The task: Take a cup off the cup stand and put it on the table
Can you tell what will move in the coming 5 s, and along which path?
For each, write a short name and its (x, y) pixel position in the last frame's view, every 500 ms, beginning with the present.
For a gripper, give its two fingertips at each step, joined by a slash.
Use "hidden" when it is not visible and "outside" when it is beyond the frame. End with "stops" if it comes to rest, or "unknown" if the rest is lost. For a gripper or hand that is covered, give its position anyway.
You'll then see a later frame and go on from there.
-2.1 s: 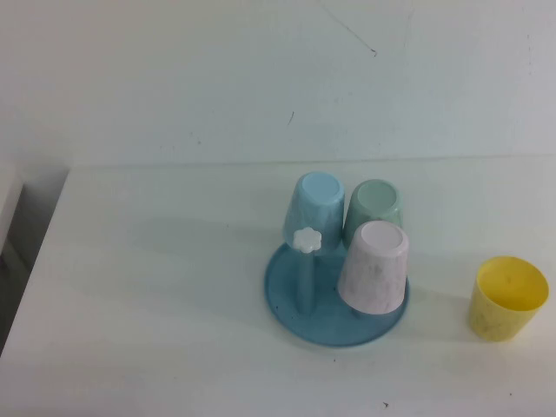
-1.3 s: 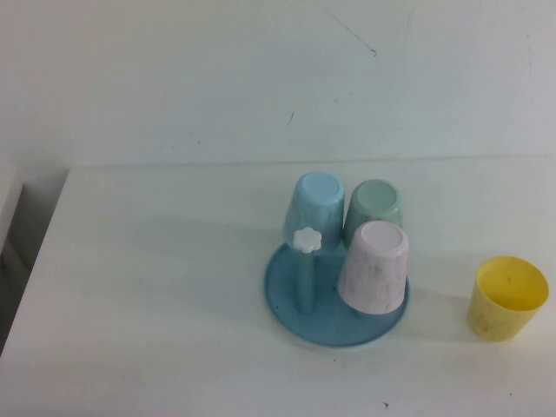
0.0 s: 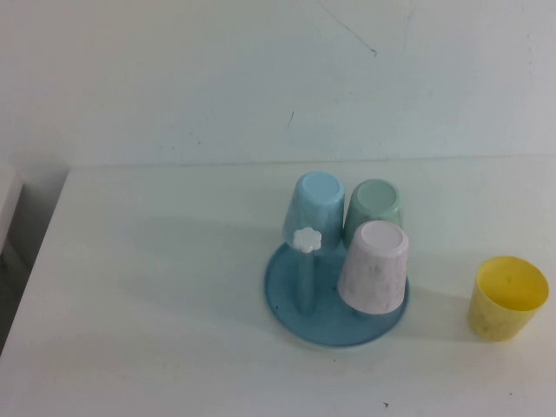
light blue cup: (314, 213) (314, 213) (314, 213) (314, 213) (314, 213) (314, 213) (315, 214) (326, 184) (385, 106) (540, 52) hidden
robot's left gripper: outside outside (85, 264)/(85, 264) (266, 156)/(266, 156) (301, 163)/(350, 188) (297, 170)/(344, 197) (302, 192)/(345, 217) (309, 174)/(346, 195) (338, 67)/(388, 77) outside outside

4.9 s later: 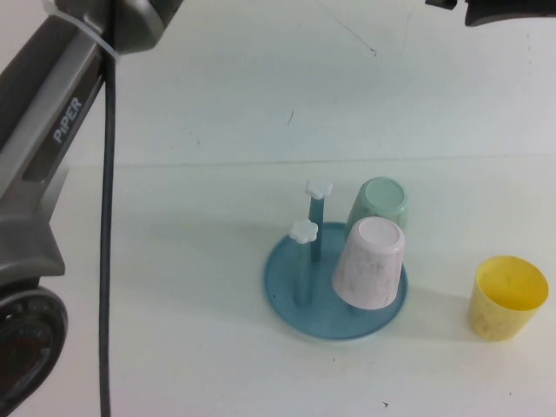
light blue cup: hidden hidden hidden hidden (544, 214) (519, 188) (497, 202) (476, 216) (472, 219) stops
robot's left gripper: outside outside outside (550, 6)/outside (362, 154)/(363, 154) (246, 405)/(246, 405) outside outside (147, 294)/(147, 294) (81, 307)/(81, 308) (117, 356)/(118, 356)
robot's right gripper: outside outside outside outside outside (503, 198)/(504, 196) (461, 226)/(463, 225) (460, 228)/(471, 218) (524, 88)/(527, 86) outside outside

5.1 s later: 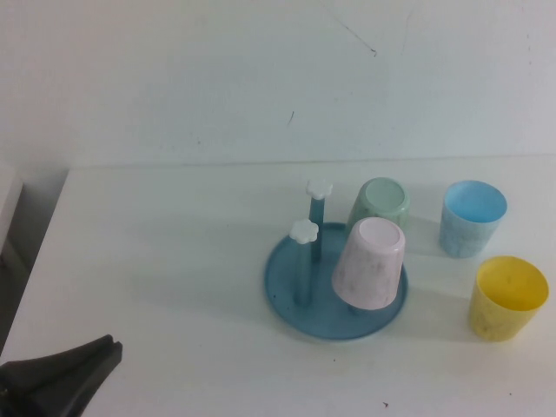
robot's left gripper: (118, 356)/(118, 356) (118, 355)/(118, 355) (95, 356)/(95, 356) outside outside outside outside stops

